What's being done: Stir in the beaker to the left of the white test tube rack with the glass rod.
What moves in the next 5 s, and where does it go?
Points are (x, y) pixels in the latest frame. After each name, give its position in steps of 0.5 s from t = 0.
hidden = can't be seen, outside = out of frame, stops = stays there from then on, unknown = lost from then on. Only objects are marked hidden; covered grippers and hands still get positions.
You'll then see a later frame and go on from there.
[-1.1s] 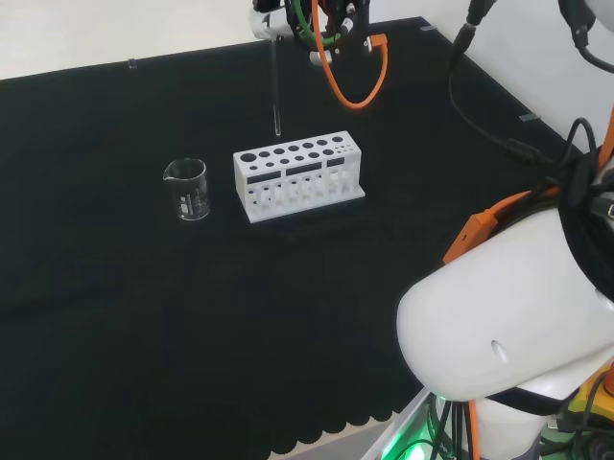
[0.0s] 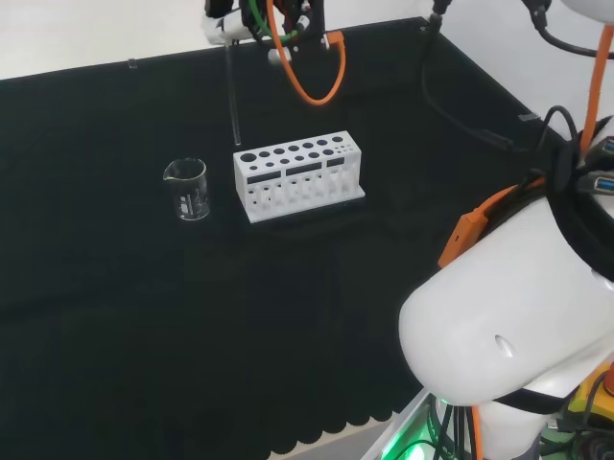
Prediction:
glass stirring rod: (231, 86) (201, 94) (183, 99) (176, 108) (177, 117) (178, 125) (185, 143) (181, 160) (176, 157) (184, 150) (190, 151)
robot's hand: (220, 24) (187, 33) (166, 35) (157, 45) (160, 58) (163, 62) (167, 85) (166, 112) (157, 102) (178, 92) (185, 98)

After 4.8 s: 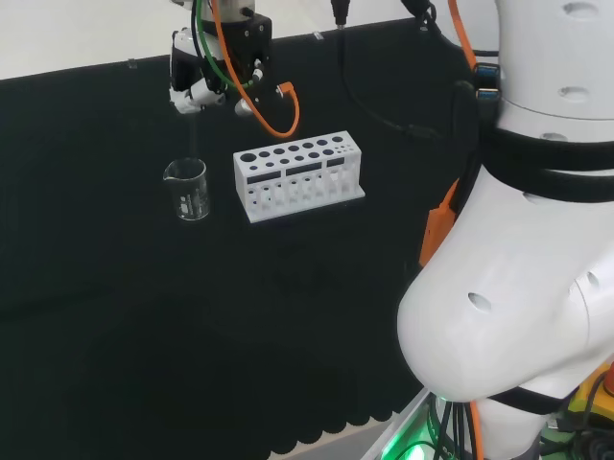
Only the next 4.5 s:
glass stirring rod: (194, 149) (180, 156) (170, 155) (179, 146) (192, 148) (187, 149) (178, 151) (178, 152) (185, 154) (183, 159)
robot's hand: (185, 95) (168, 102) (155, 101) (165, 89) (181, 92) (170, 104) (155, 102) (166, 97) (181, 102) (171, 107)

